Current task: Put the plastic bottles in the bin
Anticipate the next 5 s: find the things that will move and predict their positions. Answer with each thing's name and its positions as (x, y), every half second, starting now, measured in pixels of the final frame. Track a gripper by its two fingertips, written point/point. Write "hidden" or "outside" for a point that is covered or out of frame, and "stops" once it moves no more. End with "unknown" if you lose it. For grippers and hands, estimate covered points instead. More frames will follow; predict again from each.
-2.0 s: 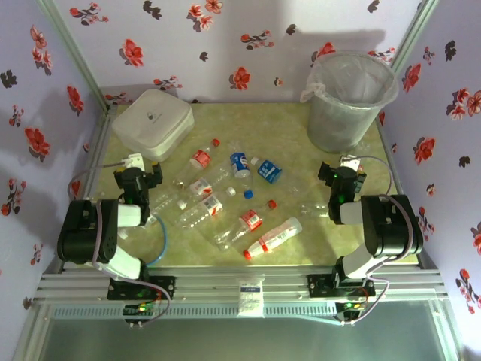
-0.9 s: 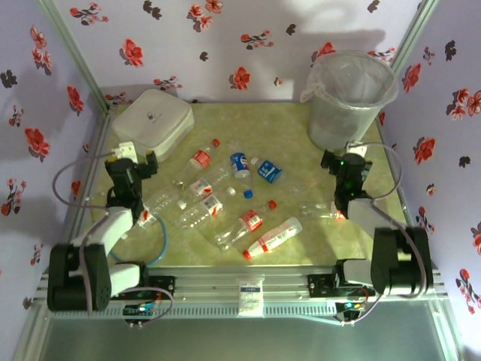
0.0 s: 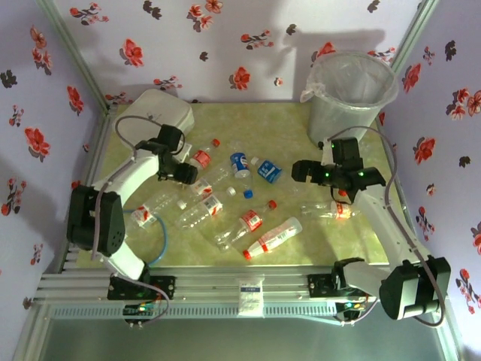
clear cola bottle with red cap and red label: (196, 163) (197, 161) (198, 146) (215, 135) (244, 150) (253, 139) (282, 110) (357, 57) (357, 74) (350, 91) (346, 103)
robot's left gripper: (175, 174)/(192, 178) (182, 170)/(197, 174) (187, 159)/(196, 162) (215, 148)/(223, 148) (244, 162)/(249, 161) (246, 162)/(253, 161) (235, 160)/(250, 160) (207, 174)/(226, 173) (176, 191)/(197, 184) (159, 200)/(178, 187) (148, 213)/(163, 192)
robot's right gripper: (296, 171)/(321, 174) (295, 167)/(320, 170) (297, 160)/(322, 163) (266, 142)/(284, 148) (245, 141)/(264, 146) (246, 142)/(257, 146) (278, 108)/(290, 110) (362, 53)/(378, 58) (347, 72)/(359, 74) (344, 96)/(359, 99) (340, 94)/(365, 101)

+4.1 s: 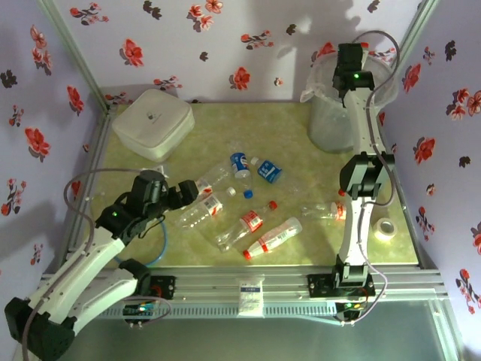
clear cola bottle with red cap and red label: (353, 81) (349, 93) (345, 106) (343, 113) stops
clear water bottle with white cap: hidden hidden hidden (150, 210) (151, 206) (152, 201) (151, 200) (150, 203) (151, 196) (181, 170) (221, 170)
coiled blue cable: (135, 236) (135, 236) (135, 236) (137, 235) (142, 232) (148, 229) stops
robot's left gripper: (172, 194)/(193, 186) (154, 203)/(171, 188) (147, 213)/(160, 191) (145, 213)/(158, 188) (153, 209)/(162, 183) (162, 196)/(167, 170) (150, 167)/(178, 157) (136, 193)/(160, 186) (141, 187)/(154, 182) (170, 162)/(179, 155) (213, 162)/(221, 156)
robot's right gripper: (347, 80)/(358, 82) (342, 97)/(360, 102) (340, 92)/(366, 99) (341, 58)/(373, 65) (328, 70)/(359, 74) (330, 93)/(362, 96) (326, 98)/(356, 102) (327, 101)/(357, 107) (308, 130)/(332, 137) (243, 157)/(258, 154) (220, 172)/(236, 168)

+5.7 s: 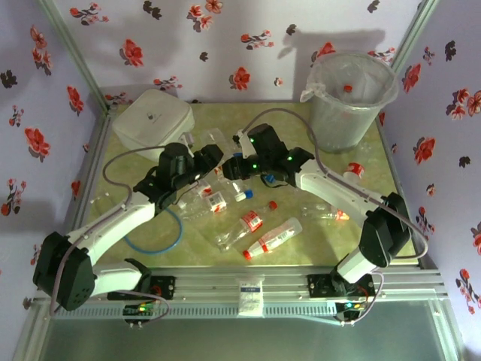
clear water bottle with white cap: (226, 163) (293, 107) (369, 42) (356, 65) (343, 94) (337, 109) stops
clear water bottle with white cap: (206, 184) (206, 184) (206, 184) (206, 184) (206, 184) (206, 184) (206, 184) (206, 184) (204, 177) (208, 164) (229, 158)
robot's left gripper: (214, 158)/(222, 150) (188, 161)/(202, 146) (182, 185)/(203, 175) (175, 196)/(201, 193) (176, 200)/(203, 200) (179, 200)/(206, 204) (191, 181)/(217, 186) (189, 181)/(211, 186) (190, 184)/(208, 187) (192, 164)/(207, 165) (230, 171)/(240, 172)
robot's right gripper: (225, 170)/(235, 167) (271, 131)/(282, 130) (361, 54)/(373, 57) (350, 82)/(359, 84) (337, 101)/(355, 105) (339, 91)/(367, 97) (357, 77)/(390, 86) (330, 118)/(360, 125) (324, 134)/(354, 141) (301, 138)/(323, 146) (256, 143)/(269, 149)

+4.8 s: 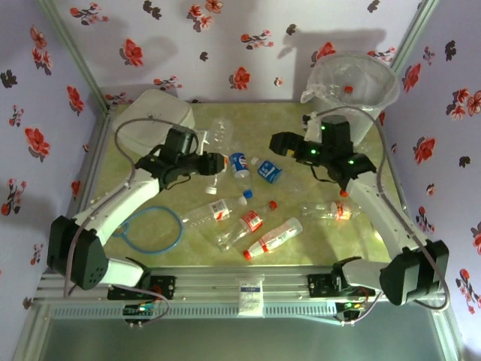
clear water bottle with white cap: (217, 154) (242, 162) (248, 163) (259, 154) (301, 119) (342, 85) (351, 85) (345, 105) stops
robot's left gripper: (211, 161)/(223, 162) (236, 167)/(245, 168) (242, 170)/(251, 171) (235, 169)/(252, 172) (200, 175)/(224, 178) (186, 184)/(212, 187) (179, 193)/(207, 197) (179, 197)/(206, 202) (180, 199)/(207, 207) (191, 205)/(214, 219) (196, 212)/(216, 228)
robot's right gripper: (270, 142)/(286, 148) (250, 146)/(266, 153) (242, 150)/(253, 155) (251, 143)/(261, 146) (339, 70)/(354, 74) (371, 51)/(384, 55) (349, 77)/(359, 80) (335, 100)/(348, 104) (329, 102)/(353, 108) (355, 66)/(386, 75) (330, 110)/(357, 121)

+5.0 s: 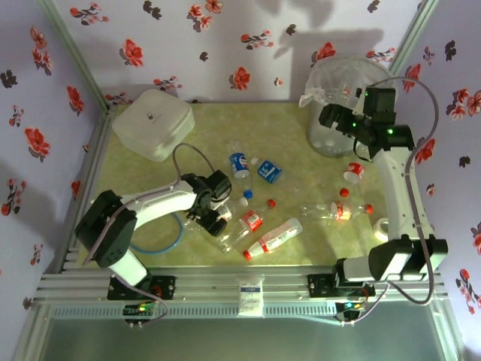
clear water bottle with white cap: (214, 214) (213, 211) (212, 199) (225, 172) (241, 172) (251, 164) (294, 117) (344, 69) (350, 85) (341, 97) (334, 95)
robot's left gripper: (196, 213)/(216, 229) (202, 210)/(214, 220) (201, 196)/(212, 204) (217, 180)/(228, 184) (234, 181)/(243, 184) (237, 182)/(245, 185) (230, 176)/(250, 185) (220, 178)/(241, 188) (211, 183)/(233, 193) (215, 188)/(236, 197) (213, 192)/(235, 201)
robot's right gripper: (326, 115)/(353, 125) (318, 133)/(340, 145) (277, 146)/(293, 154) (247, 152)/(259, 160) (242, 155)/(253, 160) (241, 156)/(250, 160) (257, 136)/(266, 138) (360, 41)/(372, 49) (360, 60)/(371, 66) (341, 83)/(351, 87) (328, 84)/(346, 91)

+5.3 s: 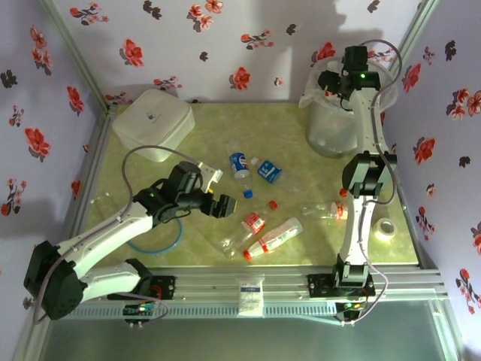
clear cola bottle with red cap and red label: (248, 229) (248, 229) (248, 229) (248, 229) (248, 229) (248, 229) (246, 226) (246, 207) (250, 178) (254, 173) (258, 168)
robot's left gripper: (213, 193)/(234, 203) (214, 195)/(235, 205) (215, 198)/(236, 208) (217, 204)/(238, 216) (224, 212)/(243, 227) (230, 228)/(247, 245) (232, 232)/(241, 243) (227, 214)/(234, 221) (238, 190)/(245, 195) (244, 190)/(250, 194) (245, 187)/(253, 193)
robot's right gripper: (323, 86)/(346, 93) (346, 80)/(372, 89) (336, 99)/(346, 103) (327, 97)/(337, 101) (345, 80)/(367, 87) (331, 107)/(354, 117) (322, 122)/(340, 134) (293, 143)/(308, 152) (259, 157)/(273, 165) (256, 158)/(266, 164) (259, 156)/(267, 160)

